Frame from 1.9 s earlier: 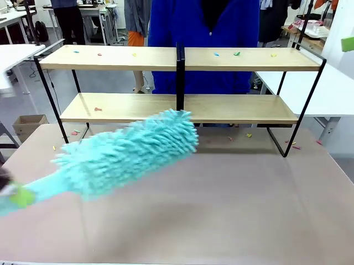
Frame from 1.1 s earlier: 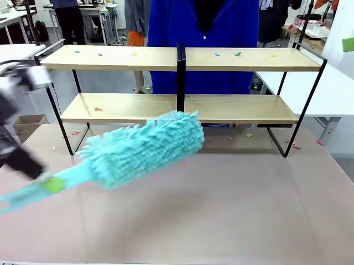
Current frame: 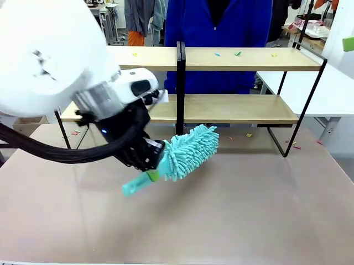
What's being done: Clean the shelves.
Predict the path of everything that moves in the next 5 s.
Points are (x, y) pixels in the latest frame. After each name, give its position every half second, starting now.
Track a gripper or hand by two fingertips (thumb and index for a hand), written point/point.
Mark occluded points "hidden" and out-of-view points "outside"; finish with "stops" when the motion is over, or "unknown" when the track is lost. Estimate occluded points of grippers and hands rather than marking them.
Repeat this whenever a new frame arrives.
turquoise duster with long handle: (180, 157) (195, 149) (197, 147) (203, 144) (204, 143) (208, 143) (223, 143) (245, 140) (252, 141) (256, 147) (259, 164)
turquoise fluffy duster: hidden hidden hidden hidden (197, 61) (175, 17) (154, 34) (116, 29) (90, 13) (96, 7) (150, 42)
blue paper scrap: hidden hidden (76, 52) hidden hidden (76, 52) hidden hidden hidden (46, 139) (46, 139)
red paper scrap: hidden hidden (100, 54) (100, 54) (100, 54) (100, 54) (100, 54) hidden hidden (58, 131) (58, 131)
human hand: outside outside outside outside outside (163, 11)/(165, 18) (155, 10)/(159, 15) (131, 10)/(138, 16) (108, 6)/(114, 12) (112, 7)/(115, 12) (130, 37)/(128, 42)
robot's left gripper: (155, 177)/(151, 176) (187, 170)/(183, 171) (197, 167)/(192, 167) (211, 164)/(207, 165) (210, 164)/(206, 164) (218, 162)/(214, 163) (233, 166)/(230, 167) (255, 160)/(252, 161) (262, 161)/(258, 161) (254, 166)/(250, 166) (247, 184)/(243, 184)

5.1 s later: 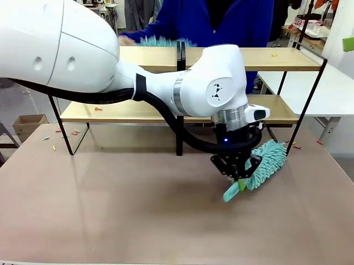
turquoise duster with long handle: (260, 168) (262, 164) (264, 161) (225, 162) (210, 161) (214, 172) (199, 175) (140, 129) (123, 121) (144, 138) (204, 175)
turquoise fluffy duster: (160, 49) hidden hidden hidden (223, 36) (204, 27) (228, 37) (276, 38) (273, 34) (263, 31) hidden
blue paper scrap: hidden hidden (217, 54) (217, 54) (217, 54) (217, 54) hidden hidden hidden (305, 144) (305, 144)
green paper scrap: hidden hidden (237, 54) (237, 54) (237, 54) (237, 54) hidden hidden hidden (284, 131) (284, 131)
yellow paper scrap: (274, 55) (274, 55) (274, 55) (274, 55) (274, 55) (274, 55) (274, 55) hidden hidden (281, 130) (281, 130)
yellow paper scrap: hidden hidden hidden hidden hidden hidden hidden (186, 95) (183, 100) (180, 104) hidden
human hand: (133, 43)/(131, 48) outside outside outside (194, 21)/(187, 28) (191, 17)/(190, 24) (217, 19)/(214, 25) (248, 20)/(248, 27) (236, 28)/(232, 35) (222, 35)/(215, 40) outside
robot's left gripper: (240, 190)/(236, 189) (223, 203)/(220, 202) (217, 182)/(215, 182) (180, 185)/(178, 185) (172, 192)/(170, 191) (174, 196)/(172, 195) (149, 205)/(148, 204) (94, 165)/(93, 165) (57, 153)/(57, 153) (96, 181)/(95, 181) (165, 203)/(163, 202)

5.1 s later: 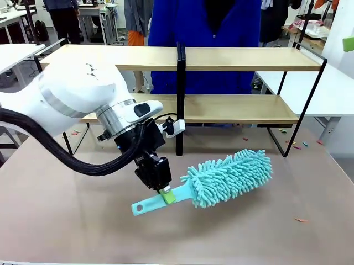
turquoise duster with long handle: (216, 182) (221, 166) (224, 152) (225, 143) (235, 143) (254, 152) (261, 163) (250, 175) (240, 195) (242, 183) (176, 152)
turquoise fluffy duster: hidden hidden hidden hidden hidden hidden (161, 121) (170, 121) (167, 121) hidden (168, 121)
pink paper scrap: (245, 139) hidden hidden (245, 139) hidden hidden hidden hidden hidden (294, 201) (294, 201)
robot's left gripper: (171, 202)/(169, 202) (184, 195)/(181, 195) (216, 169)/(212, 170) (225, 156)/(222, 158) (236, 161)/(232, 163) (254, 166)/(250, 167) (244, 181)/(241, 181) (221, 190)/(218, 189) (195, 203)/(193, 201) (175, 203)/(174, 201) (126, 195)/(126, 194)

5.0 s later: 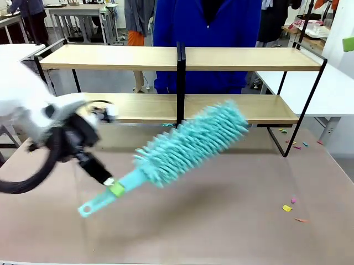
turquoise duster with long handle: (176, 152) (137, 128) (98, 114) (59, 100) (19, 86) hidden (1, 7) hidden hidden (64, 114) (94, 151)
robot's left gripper: (126, 195)/(126, 194) (88, 174)/(89, 174) (100, 182)/(101, 182) (59, 164)/(60, 164) outside outside outside outside outside outside (19, 169)/(23, 171)
robot's right gripper: outside/(345, 45) outside/(345, 45) outside/(345, 44) outside/(345, 44) outside/(345, 45) outside/(345, 44) outside/(345, 44) outside/(345, 44) outside/(337, 58) (297, 144)/(288, 130) (300, 168)/(290, 148)

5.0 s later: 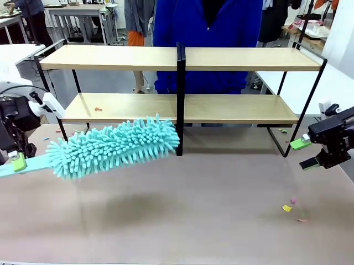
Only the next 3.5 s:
turquoise duster with long handle: (94, 151) (101, 165) (108, 178) (107, 185) (104, 186) (111, 185) (114, 185) (115, 185)
robot's left gripper: (19, 169)/(23, 171) (48, 174)/(49, 174) (64, 185)/(65, 185) (48, 191)/(49, 190) (42, 187)/(47, 186) (53, 170)/(58, 169) (44, 127)/(58, 131) (22, 124)/(51, 132)
robot's right gripper: (300, 168)/(290, 148) (298, 165)/(289, 146) (299, 165)/(290, 146) (299, 167)/(289, 148) (289, 176)/(280, 155) (291, 172)/(282, 152) (290, 162)/(283, 140) (288, 147)/(286, 121)

